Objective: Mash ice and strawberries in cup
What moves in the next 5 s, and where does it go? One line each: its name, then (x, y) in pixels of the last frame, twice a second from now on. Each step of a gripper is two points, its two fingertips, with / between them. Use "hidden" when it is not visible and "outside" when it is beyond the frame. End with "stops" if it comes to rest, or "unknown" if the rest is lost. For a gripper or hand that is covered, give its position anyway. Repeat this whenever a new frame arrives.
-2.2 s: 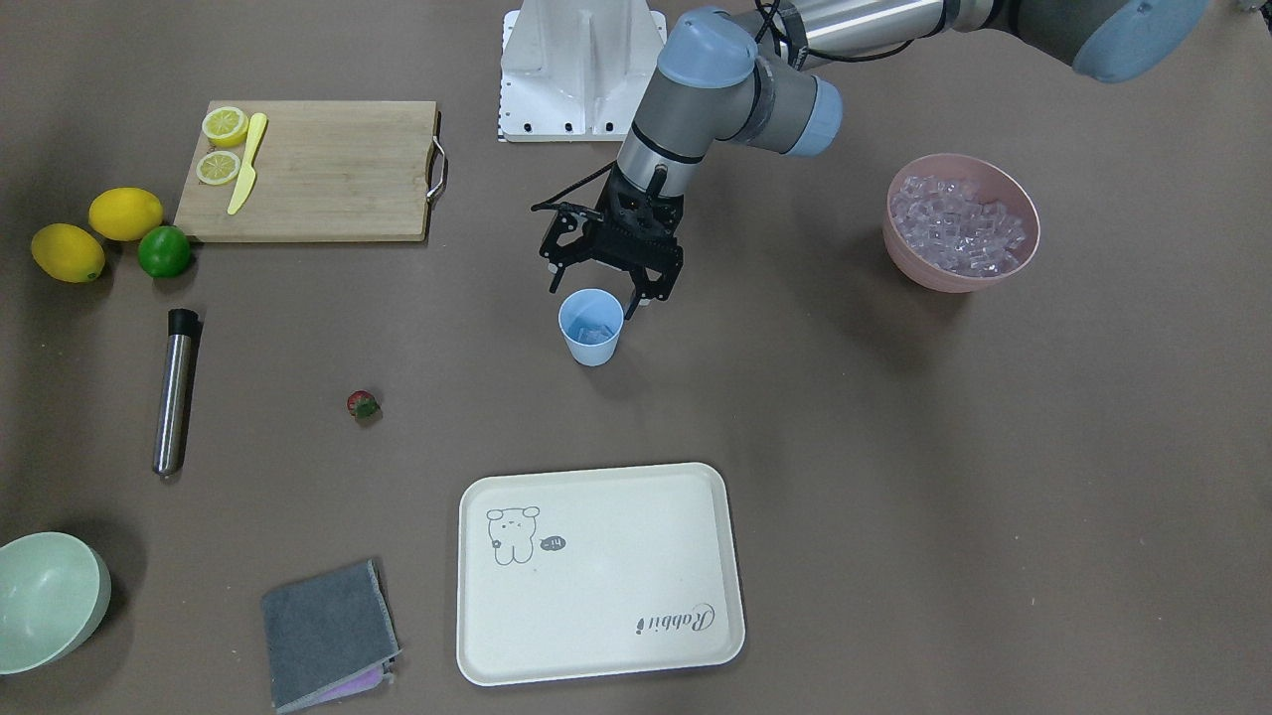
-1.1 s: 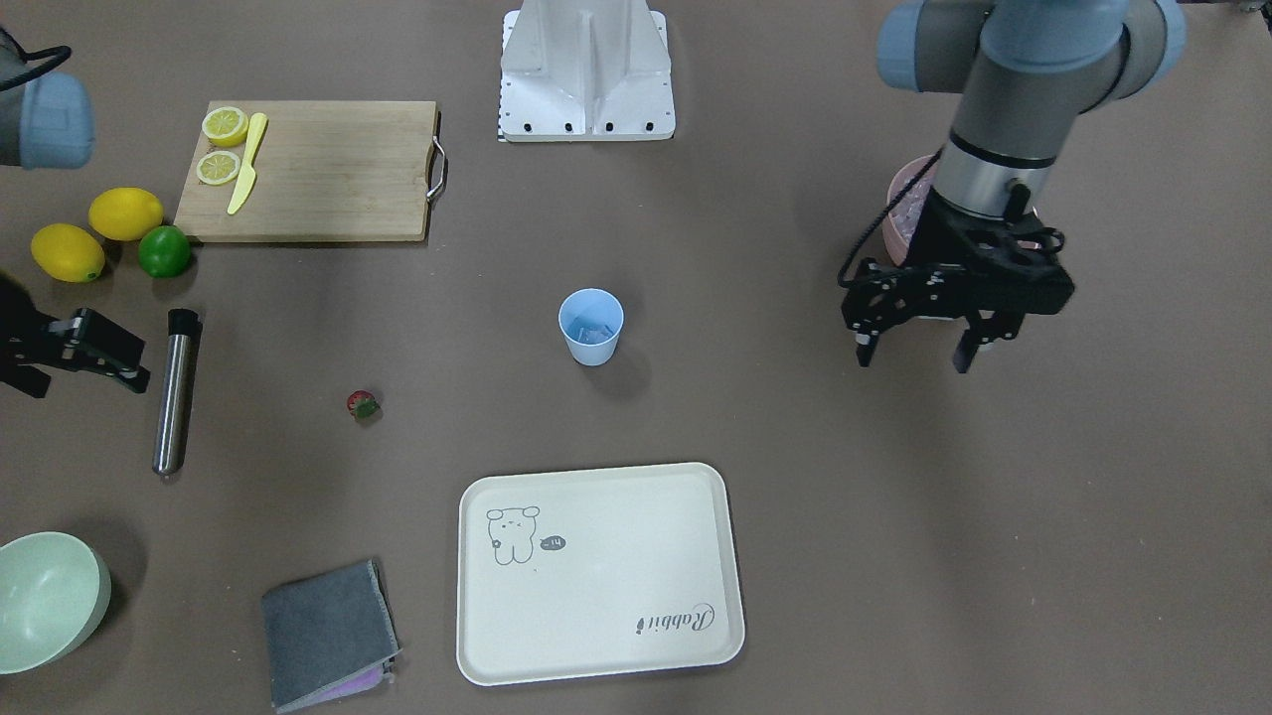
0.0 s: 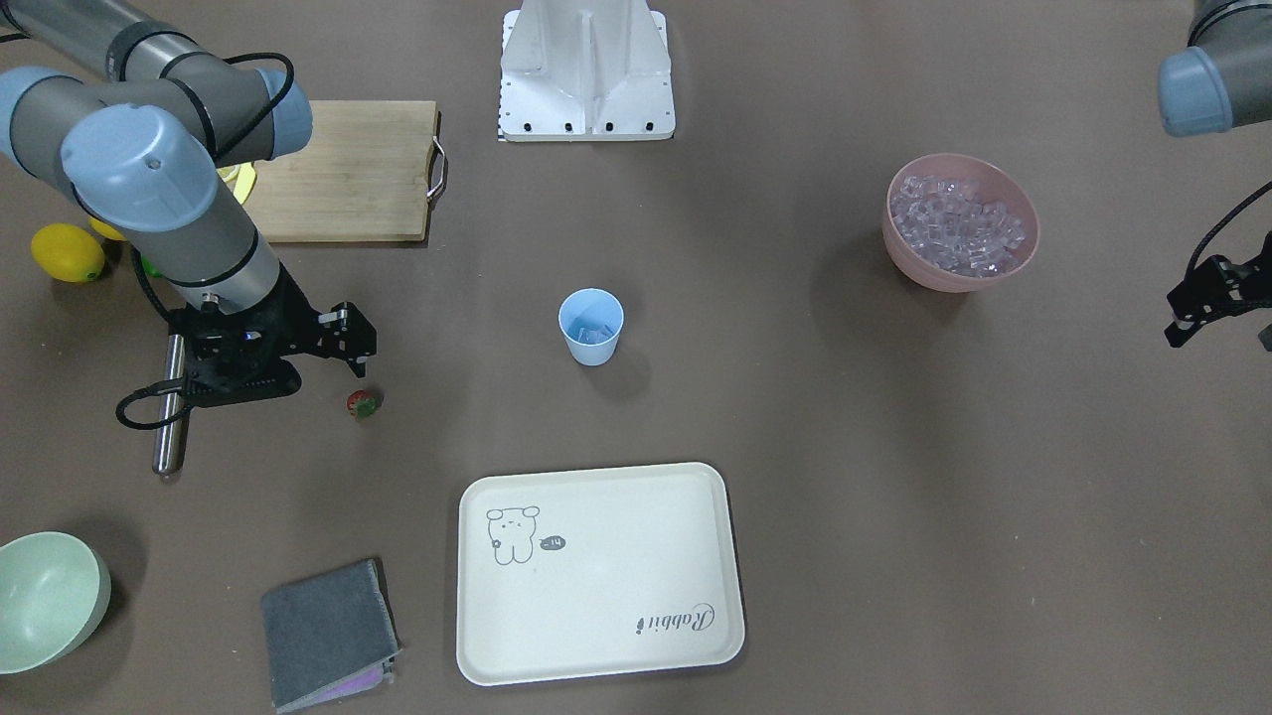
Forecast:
red strawberry: (364, 405) (364, 405) (364, 405) (364, 405) (359, 407) (353, 410) (409, 397) (482, 378) (568, 342) (592, 328) (589, 334)
robot's left gripper: (1268, 344)/(1180, 339) outside/(1189, 335) outside/(1191, 332) outside/(1192, 329) outside/(1191, 329) outside/(1191, 329) outside/(1193, 329) outside/(1194, 325) outside/(1199, 319) stops
robot's right gripper: (368, 381)/(288, 393) (386, 400)/(314, 414) (402, 390)/(332, 405) (395, 398)/(325, 412) (390, 404)/(327, 416) (370, 416)/(344, 421) (394, 422)/(366, 429) (532, 383)/(504, 393) (605, 337)/(579, 346) (612, 322)/(587, 332) (621, 313)/(575, 331)

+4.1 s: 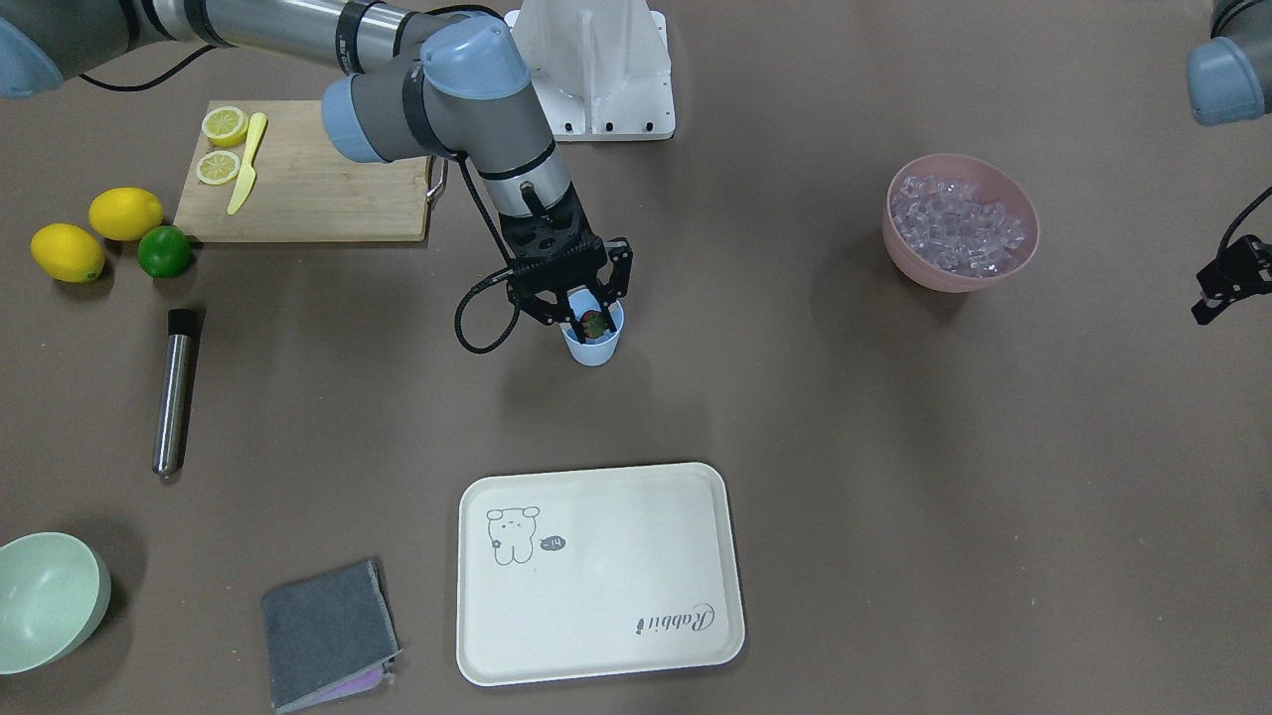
robot's right gripper: (610, 330)/(585, 340) (610, 322)/(586, 332) (625, 309)/(568, 331) (573, 330)/(494, 350) (377, 386)/(286, 401) (210, 432)/(121, 437) (157, 456)/(75, 457) (164, 455)/(83, 458) (188, 446)/(109, 451) (195, 439)/(120, 444) (192, 437)/(134, 441)

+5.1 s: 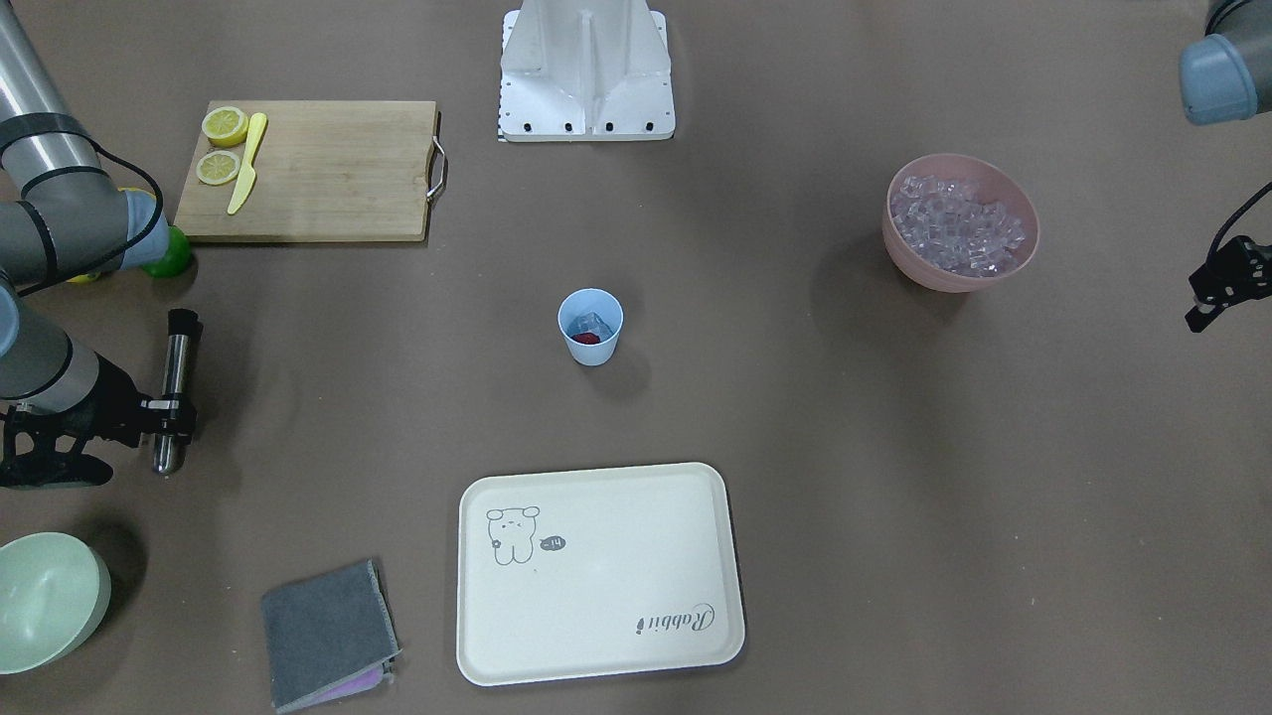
steel muddler with black tip: (175, 393) (170, 397) (164, 401) (159, 405) (254, 373) (413, 312) (526, 268) (556, 257) (585, 247) (593, 267) (601, 287)
robot's left gripper: outside/(1194, 326) outside/(1189, 328) outside/(1187, 328) outside/(1188, 329) outside/(1198, 336) outside/(1248, 343) outside stops
robot's right gripper: (190, 437)/(139, 441) (190, 436)/(150, 439) (189, 436)/(166, 439) (169, 453)/(142, 459) (247, 392)/(217, 408) (467, 309)/(443, 331) (574, 233)/(554, 255) (584, 227)/(565, 250) (599, 233)/(581, 254) (603, 252)/(584, 272) (620, 274)/(601, 293)

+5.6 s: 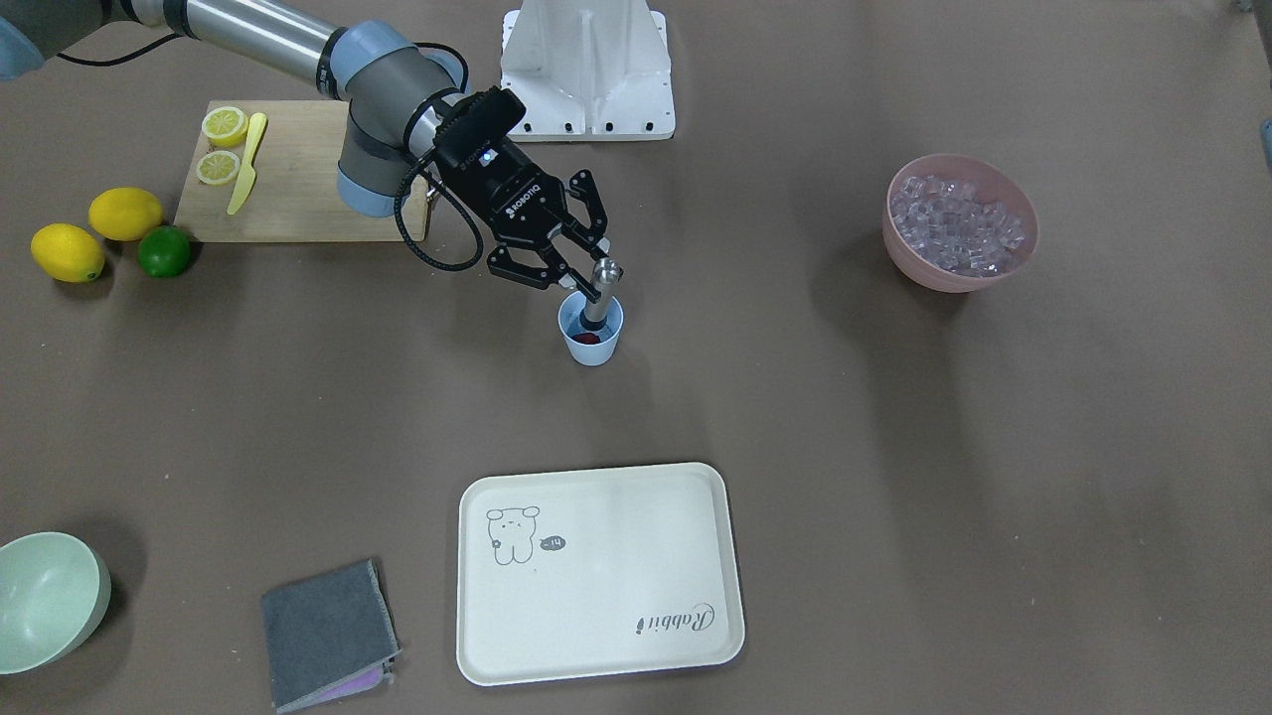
steel muddler with black tip: (600, 296) (595, 307) (598, 305) (601, 300) (605, 295) (608, 294) (606, 300) (604, 306) (604, 306) (604, 293) (557, 307)

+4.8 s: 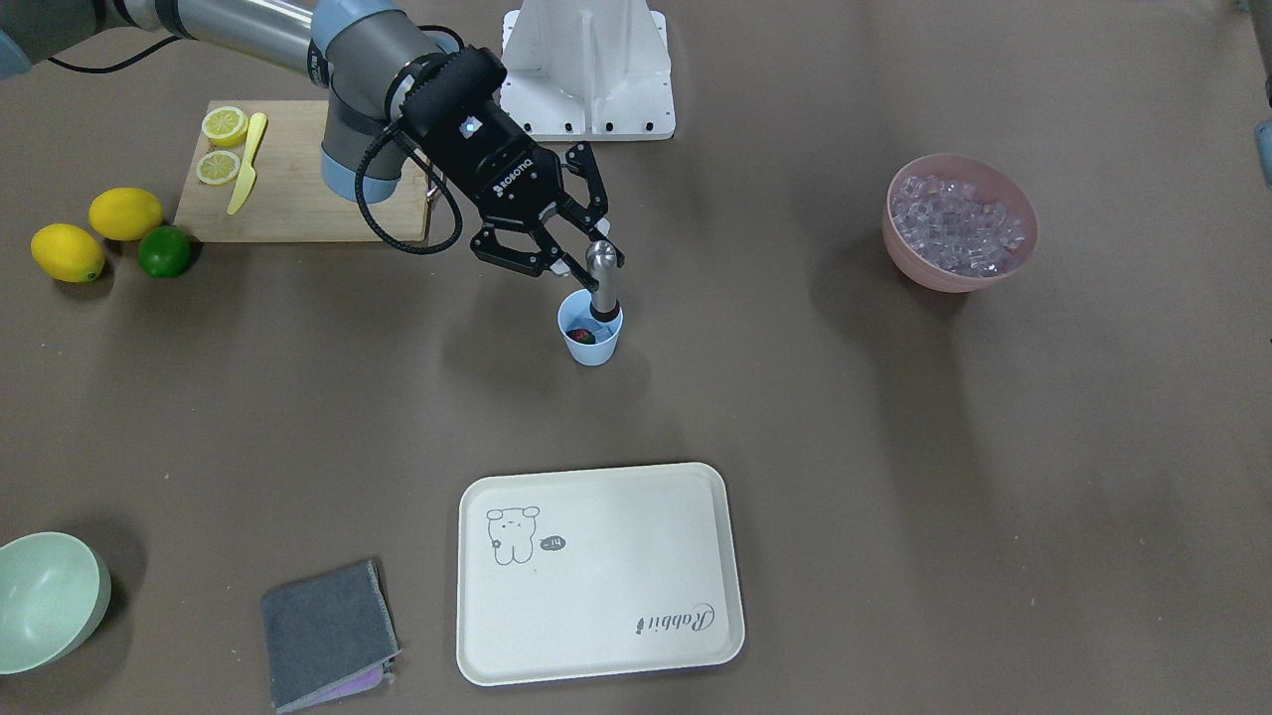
steel muddler with black tip: (604, 282) (484, 346) (381, 376) (288, 387) (196, 397) (155, 401) stops
robot's right gripper: (619, 269)/(597, 290) (537, 319)/(509, 340) (337, 437)/(306, 451) (214, 460)/(186, 468) (167, 452)/(142, 453) (166, 450)/(141, 451) (158, 447)/(134, 447) (166, 451)/(93, 453) (10, 457)/outside outside outside

